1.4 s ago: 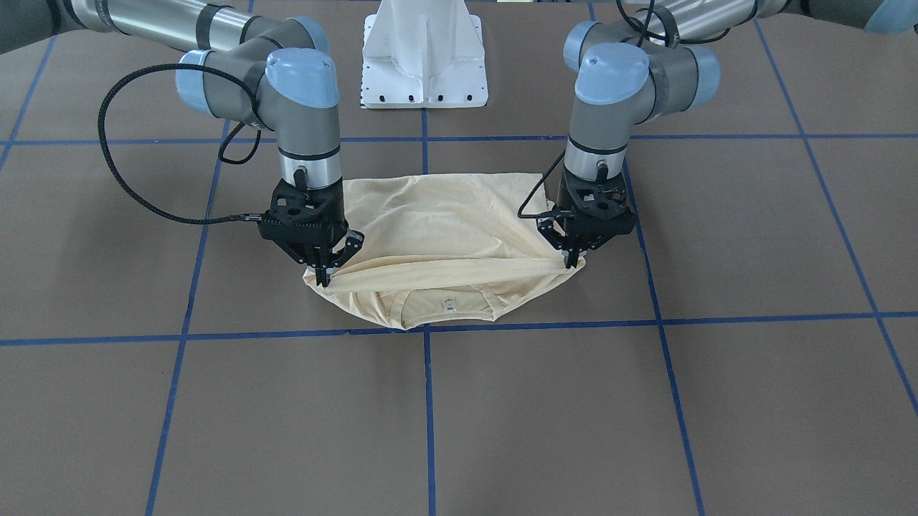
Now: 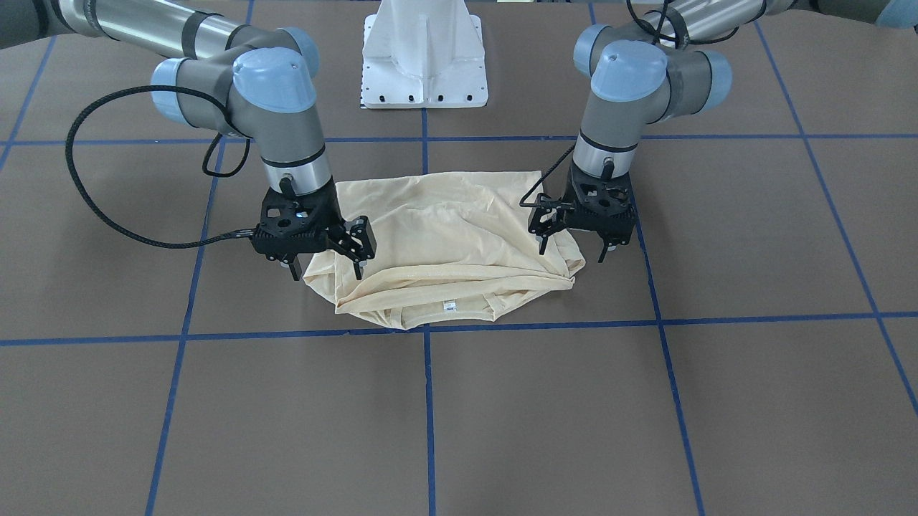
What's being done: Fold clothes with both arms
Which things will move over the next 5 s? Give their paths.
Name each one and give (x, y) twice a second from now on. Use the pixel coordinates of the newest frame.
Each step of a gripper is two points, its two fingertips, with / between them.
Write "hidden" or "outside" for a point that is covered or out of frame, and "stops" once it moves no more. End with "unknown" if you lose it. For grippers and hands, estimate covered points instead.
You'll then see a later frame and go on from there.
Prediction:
cream T-shirt: (443, 247) (443, 247) (443, 247) (443, 247) (443, 247) (471, 266) (502, 289) (517, 319) (524, 341) stops
robot's left gripper: (591, 259)/(539, 250) (568, 225)/(522, 214) (546, 198)/(505, 188) (537, 194)/(517, 189) (534, 193)/(533, 192) (560, 217)/(559, 217) (623, 300)/(623, 300) (612, 415)/(612, 415) (618, 446)/(605, 444) (686, 426)/(624, 409) (694, 411)/(632, 394)
robot's right gripper: (351, 272)/(294, 274) (314, 245)/(256, 250) (311, 244)/(253, 249) (312, 244)/(254, 249) (312, 244)/(255, 249) (314, 245)/(257, 250) (318, 244)/(261, 249) (320, 244)/(263, 250) (329, 242)/(273, 247) (395, 266)/(341, 265) (438, 280)/(395, 276)

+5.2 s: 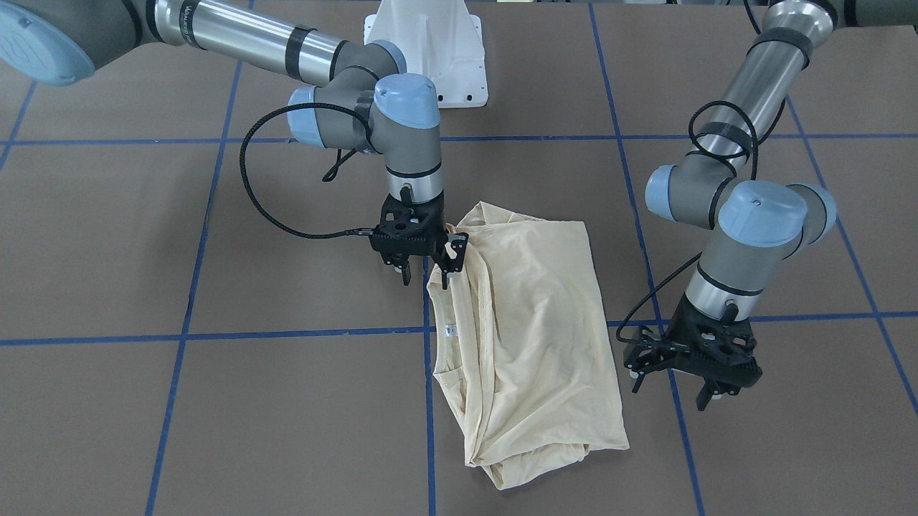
cream T-shirt: (525, 341) (525, 341) (525, 341) (525, 341) (505, 331) (485, 320) (465, 310) (449, 298) stops
robot's left gripper: (694, 411)/(632, 394) (692, 410)/(630, 393) (690, 410)/(628, 392) (689, 409)/(627, 392) (687, 408)/(626, 390) (687, 405)/(625, 387) (685, 404)/(624, 386) (683, 404)/(622, 385) (682, 403)/(621, 384) (686, 395)/(625, 376) (686, 392)/(625, 373)
robot's right gripper: (445, 286)/(408, 282) (448, 286)/(422, 284) (444, 287)/(422, 284) (439, 287)/(427, 286) (433, 286)/(431, 286) (413, 279)/(412, 278) (371, 247)/(371, 247) (361, 234)/(360, 234) (379, 227)/(362, 228) (426, 225)/(380, 226) (427, 243)/(396, 243)

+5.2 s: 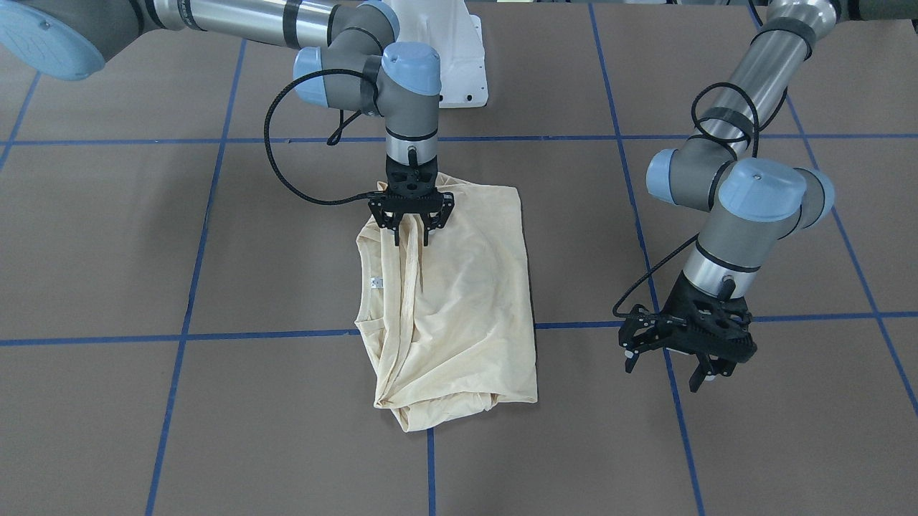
robot's left gripper: (685, 391)/(624, 373) (683, 391)/(623, 372) (682, 390)/(622, 372) (677, 388)/(618, 370) (674, 386)/(615, 369) (674, 386)/(616, 369) (675, 386)/(616, 369) (674, 386)/(615, 368) (673, 385)/(614, 368) (648, 349)/(593, 330) (582, 251)/(536, 233)
robot's right gripper: (416, 244)/(401, 245) (408, 243)/(405, 243) (388, 245)/(388, 245) (349, 242)/(348, 242) (373, 234)/(336, 236) (394, 213)/(350, 214) (387, 213)/(367, 213) (360, 212)/(360, 212) (354, 211)/(349, 211) (378, 188)/(339, 191) (379, 184)/(329, 188)

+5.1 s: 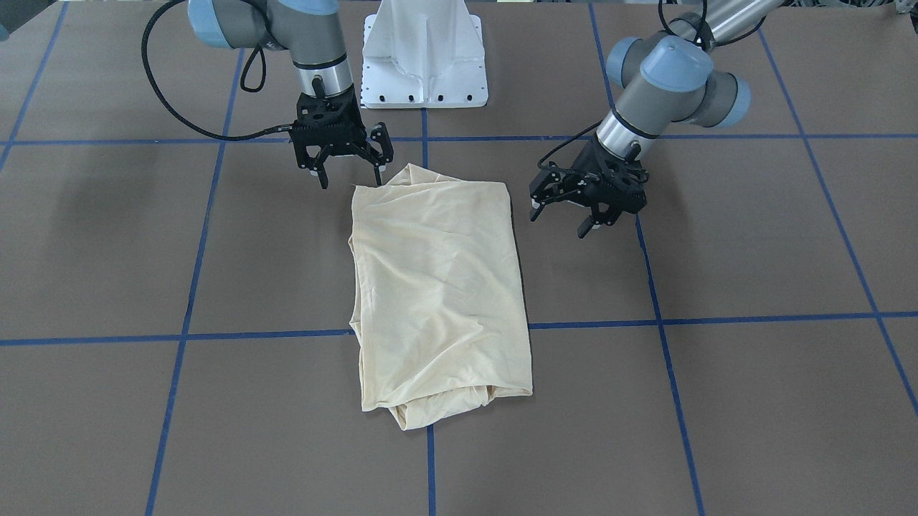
robot's left gripper: (575, 243)/(530, 226) (533, 208)/(493, 199) (512, 198)/(477, 191) (505, 198)/(476, 192) (502, 199)/(474, 193) (497, 199)/(475, 195) (487, 197)/(486, 197) stops
robot's right gripper: (378, 184)/(329, 188) (378, 184)/(328, 188) (378, 184)/(328, 188) (378, 184)/(328, 188) (378, 184)/(328, 188) (378, 184)/(328, 188) (381, 183)/(332, 186) (394, 189)/(350, 185) (408, 201)/(367, 194) (412, 207)/(372, 199) (408, 209)/(378, 203)

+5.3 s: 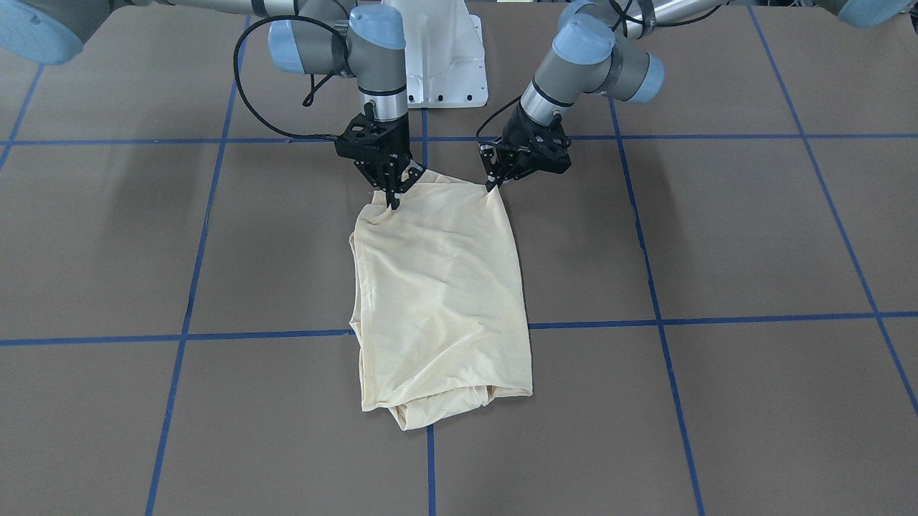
cream T-shirt: (440, 295) (435, 275) (429, 254) (423, 234) (424, 228) (426, 222) (426, 232) (427, 248) (427, 257) stops
robot's left gripper: (486, 196)/(485, 195) (485, 195)/(484, 194) (478, 181)/(477, 181) (469, 126)/(467, 126) (467, 99)/(465, 99) (464, 128)/(462, 127) (477, 159)/(475, 158) (493, 216)/(491, 216) (501, 251)/(499, 251) (502, 260)/(501, 260) (512, 264)/(496, 262)
robot's right gripper: (396, 209)/(390, 207) (390, 209)/(389, 208) (384, 184)/(382, 184) (383, 128)/(382, 128) (379, 124)/(377, 124) (376, 152)/(374, 152) (377, 183)/(376, 183) (380, 218)/(379, 218) (393, 245)/(392, 245) (397, 267)/(395, 266) (391, 277)/(383, 276)

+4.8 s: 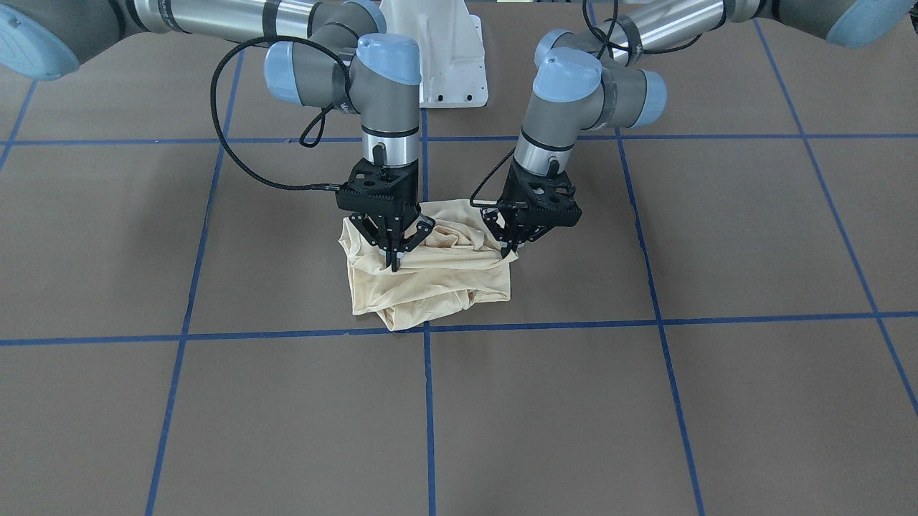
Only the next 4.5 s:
robot's left gripper: (503, 262)/(501, 262) (528, 260)/(487, 254) (543, 258)/(491, 245) (545, 258)/(492, 245) (545, 257)/(492, 244) (545, 257)/(493, 244) (550, 248)/(497, 233) (601, 208)/(544, 193) (722, 190)/(659, 177) (875, 179)/(809, 171)
robot's right gripper: (392, 272)/(390, 272) (403, 275)/(377, 272) (433, 246)/(381, 242) (418, 244)/(398, 243) (410, 295)/(410, 295) (405, 345)/(405, 345) (412, 344)/(402, 343) (347, 290)/(291, 287) (174, 227)/(104, 230) outside

